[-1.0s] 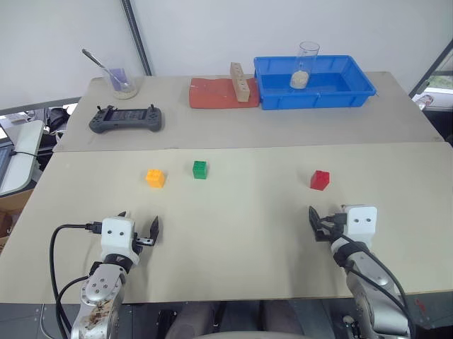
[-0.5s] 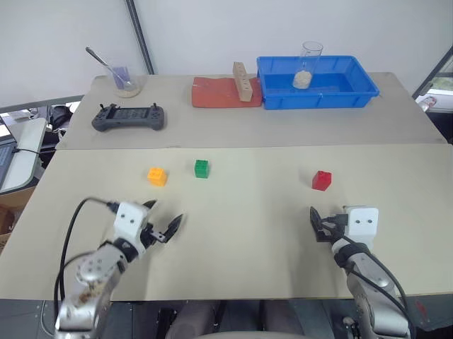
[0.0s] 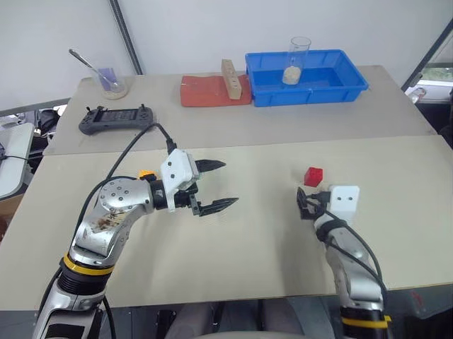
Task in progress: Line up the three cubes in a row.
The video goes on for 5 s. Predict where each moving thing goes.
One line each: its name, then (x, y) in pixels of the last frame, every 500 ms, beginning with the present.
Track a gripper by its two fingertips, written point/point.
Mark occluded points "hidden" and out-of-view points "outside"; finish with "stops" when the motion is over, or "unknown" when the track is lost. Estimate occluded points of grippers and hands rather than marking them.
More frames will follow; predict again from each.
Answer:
red cube: (314, 177) (310, 175) (301, 179) (277, 215) (280, 209) (281, 209) (282, 209) (285, 210) stops
green cube: hidden hidden (188, 170) (188, 170) (188, 170) (188, 170) (190, 169) (199, 169) (208, 169) (245, 193) (263, 213)
left gripper: (226, 164)/(239, 198) (225, 166)/(238, 199) (224, 170)/(236, 205) (226, 197)/(228, 234) (225, 206)/(228, 244) (212, 195)/(224, 226) (193, 177)/(216, 194) (197, 173)/(215, 186) (201, 169)/(215, 177) (240, 188)/(247, 201) (260, 205)/(263, 220)
right gripper: (299, 186)/(331, 186) (300, 174)/(323, 174) (292, 182)/(310, 177) (275, 224)/(278, 206) (280, 219)/(280, 199) (289, 218)/(285, 188) (283, 200)/(286, 168) (265, 189)/(274, 158) (248, 177)/(262, 148) (267, 198)/(278, 166) (284, 215)/(291, 181)

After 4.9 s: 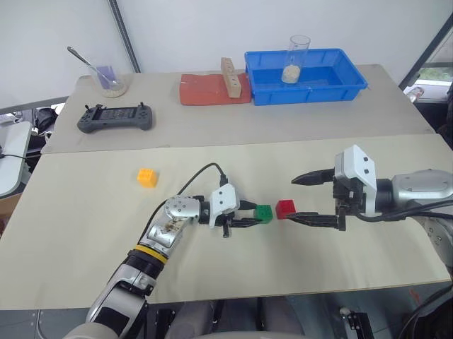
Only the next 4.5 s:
yellow cube: (147, 178) (147, 178) (140, 181) (149, 177) (148, 177) (147, 177) (217, 190) (223, 197) (229, 203) (234, 208)
left gripper: (260, 206)/(263, 220) (260, 201)/(264, 221) (229, 183)/(239, 212) (118, 178)/(152, 183) (137, 179)/(166, 184) (138, 177)/(155, 177) (211, 186)/(221, 199) (216, 190)/(223, 209) (222, 194)/(225, 219) (213, 190)/(215, 221)
right gripper: (285, 216)/(291, 182) (283, 213)/(290, 179) (270, 205)/(277, 170) (237, 185)/(243, 149) (222, 176)/(231, 139) (223, 171)/(234, 134) (251, 198)/(258, 163) (255, 201)/(262, 166) (259, 203)/(266, 168) (273, 211)/(282, 177)

